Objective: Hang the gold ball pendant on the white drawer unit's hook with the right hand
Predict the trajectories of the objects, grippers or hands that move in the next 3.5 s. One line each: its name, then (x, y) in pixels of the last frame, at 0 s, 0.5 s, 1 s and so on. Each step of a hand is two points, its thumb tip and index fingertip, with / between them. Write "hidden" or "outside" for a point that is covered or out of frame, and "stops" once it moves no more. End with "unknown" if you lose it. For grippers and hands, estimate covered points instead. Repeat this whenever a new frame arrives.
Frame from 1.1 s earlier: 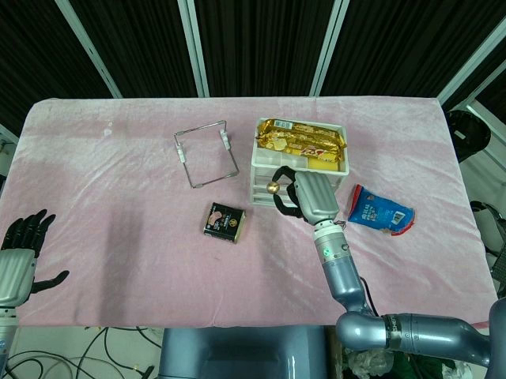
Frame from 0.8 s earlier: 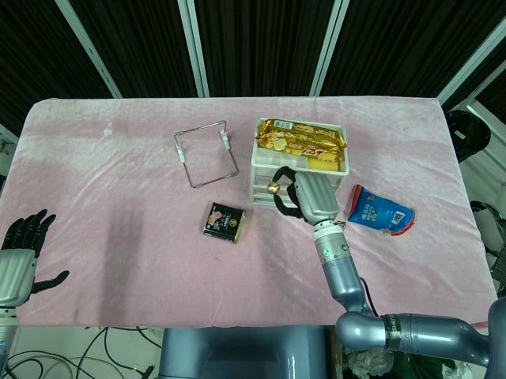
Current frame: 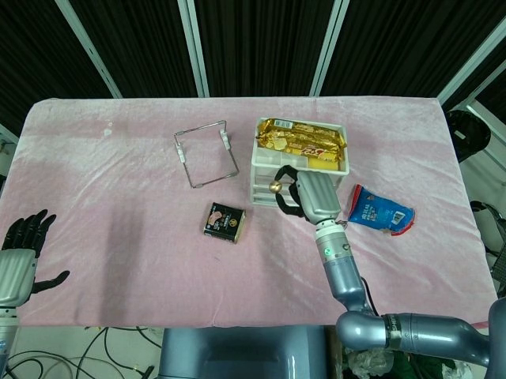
gold ball pendant: (276, 186) (277, 186) (274, 186) (270, 192) (278, 200) (293, 201) (291, 201) (279, 200)
right robot hand: (277, 194)/(276, 180) (277, 194)/(277, 180) (276, 194)/(274, 180) (271, 201)/(269, 186) (268, 214)/(265, 186) (277, 232)/(274, 181) (307, 251)/(301, 197) (387, 287)/(388, 230)

